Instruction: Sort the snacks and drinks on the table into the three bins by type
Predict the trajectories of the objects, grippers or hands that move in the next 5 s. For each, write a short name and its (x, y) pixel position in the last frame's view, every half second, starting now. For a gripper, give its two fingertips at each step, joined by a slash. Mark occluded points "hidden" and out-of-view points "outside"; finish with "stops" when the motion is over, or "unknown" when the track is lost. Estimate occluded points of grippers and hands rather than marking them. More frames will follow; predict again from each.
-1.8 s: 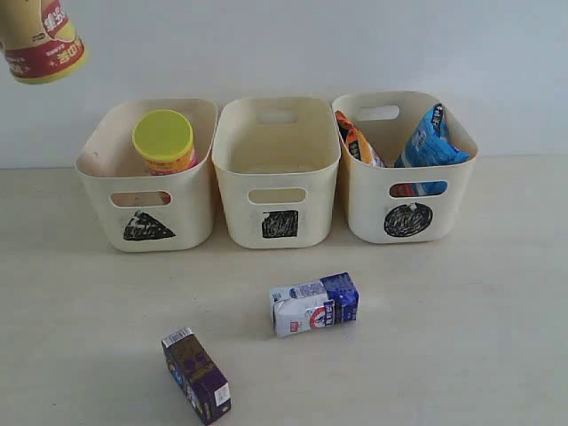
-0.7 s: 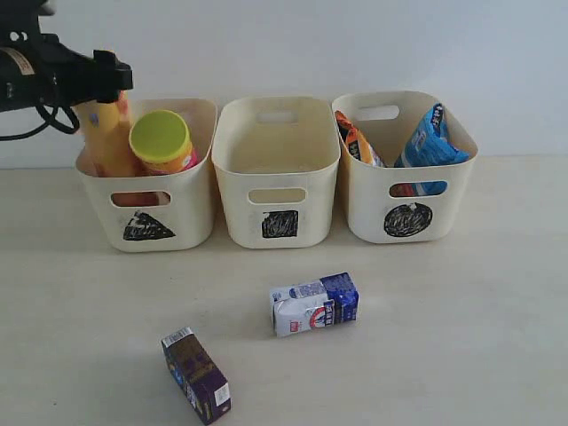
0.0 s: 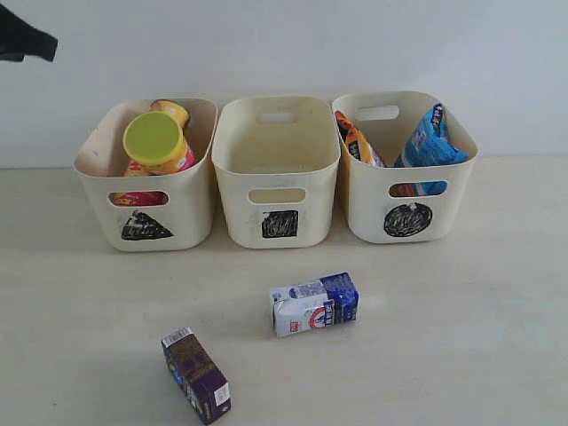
purple drink carton: (196, 375) (196, 375) (196, 375) (196, 375) (196, 375) (196, 375) (204, 371) (217, 350) (236, 244) (251, 84) (275, 82)
robot's left gripper: (22, 49)/(26, 51) (61, 170)/(64, 173) (140, 274)/(131, 311) (148, 312)/(112, 391) (181, 308)/(126, 392) (209, 332)/(154, 403) (229, 335)/(180, 396) (213, 352)/(197, 375) (244, 230)/(243, 259) (243, 84)/(266, 98) (273, 76)/(295, 77)

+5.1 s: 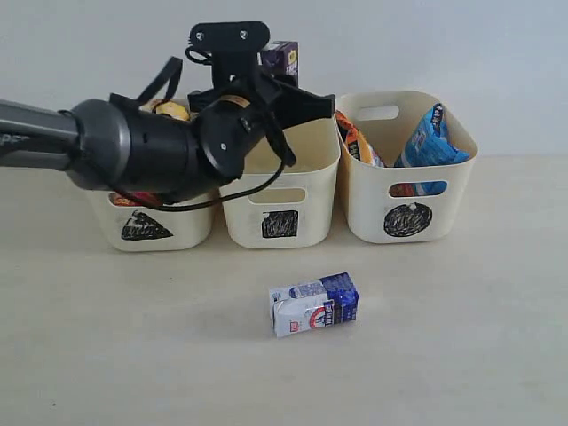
purple drink carton: (279, 82) (282, 172) (281, 194) (280, 209) (280, 209) hidden hidden hidden hidden hidden (280, 209)
blue and white milk carton: (314, 304) (314, 304) (314, 304) (314, 304) (314, 304) (314, 304) (314, 304) (314, 304) (314, 305) (320, 285) (337, 220)
robot's left gripper: (277, 85)/(298, 86) (263, 114)/(309, 118) (293, 94)/(303, 97) (324, 126)/(327, 127) (269, 201)/(271, 204) (286, 251)/(288, 254) (297, 278)/(319, 315) (302, 273)/(329, 336) (306, 279)/(317, 340) (317, 302)/(325, 338) (320, 250)/(335, 285)

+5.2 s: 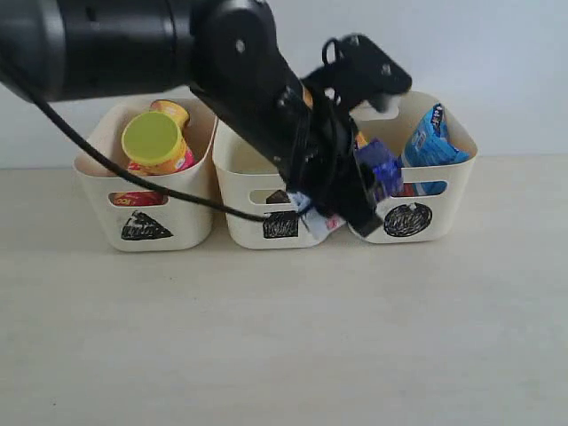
blue and white milk carton: (345, 190) (304, 88) (283, 66) (286, 106) (297, 152) (305, 181) stops
robot's left gripper: (343, 182)/(367, 214) (298, 88)/(335, 100) (277, 52)/(312, 56) (274, 103)/(305, 109) (271, 123)/(310, 131) (272, 87)/(299, 91) (236, 85)/(240, 86) (92, 99)/(96, 99) outside outside outside

